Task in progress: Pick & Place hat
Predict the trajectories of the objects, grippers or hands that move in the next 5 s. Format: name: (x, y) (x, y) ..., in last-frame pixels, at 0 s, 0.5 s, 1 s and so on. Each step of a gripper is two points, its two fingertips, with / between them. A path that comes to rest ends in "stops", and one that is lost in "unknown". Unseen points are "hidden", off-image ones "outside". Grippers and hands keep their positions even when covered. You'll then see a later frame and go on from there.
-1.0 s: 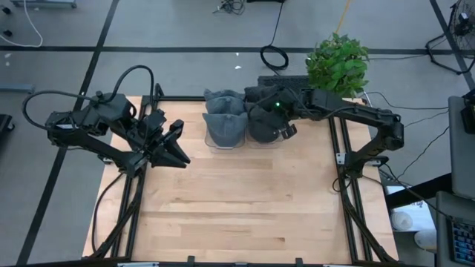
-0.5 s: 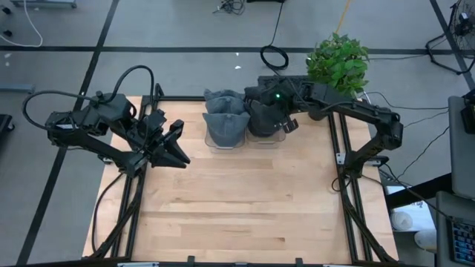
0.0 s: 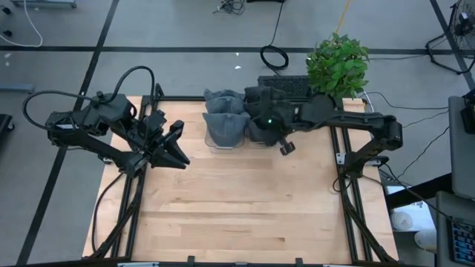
robot's left gripper: (190, 163)/(186, 167) (189, 164)/(186, 167) (187, 167)/(183, 170) (185, 150)/(182, 154) (145, 114)/(144, 118) (144, 119)/(144, 122) (163, 135)/(163, 138) (180, 145)/(180, 148) (182, 139)/(183, 141) (180, 135)/(181, 138) (180, 135)/(181, 138)
robot's right gripper: (266, 134)/(266, 134) (264, 129)/(264, 128) (265, 103)/(265, 96) (272, 107)/(273, 104) (309, 118)/(309, 117) (322, 129)/(322, 129) (319, 142)/(319, 141) (304, 147)/(304, 146) (300, 139)/(301, 138) (302, 134)/(303, 134) (302, 134)/(303, 133)

